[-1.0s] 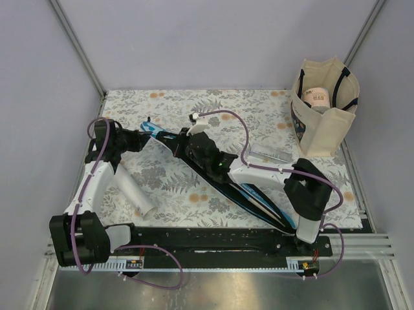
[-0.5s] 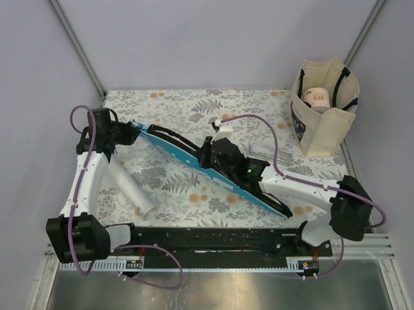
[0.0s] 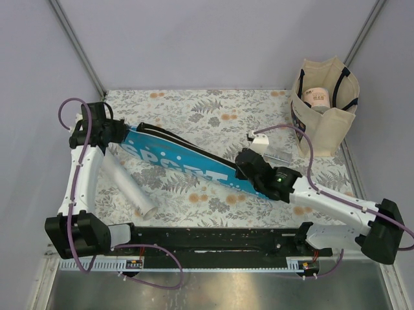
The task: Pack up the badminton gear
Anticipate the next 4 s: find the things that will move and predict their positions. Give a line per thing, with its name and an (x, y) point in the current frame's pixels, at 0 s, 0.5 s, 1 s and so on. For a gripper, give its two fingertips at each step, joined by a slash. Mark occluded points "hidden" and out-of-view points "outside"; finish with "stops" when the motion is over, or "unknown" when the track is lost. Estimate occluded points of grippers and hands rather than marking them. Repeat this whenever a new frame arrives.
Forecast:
blue badminton racket bag: (190, 161) (182, 153) (180, 152) (187, 148) (194, 144) (189, 148) stops
robot's left gripper: (128, 128)/(128, 128) (116, 128)/(116, 128) (113, 125)/(113, 125) (118, 114)/(118, 114) (130, 107)/(130, 107) (121, 110)/(130, 99) (119, 116)/(134, 103) (154, 115)/(173, 113) (161, 144)/(177, 150)
robot's right gripper: (238, 165)/(238, 165) (273, 170)/(273, 170) (275, 173)/(275, 173) (273, 172)/(278, 174) (266, 165)/(273, 167) (250, 175)/(256, 176) (246, 173)/(257, 174) (257, 155)/(278, 154) (265, 153)/(286, 151)

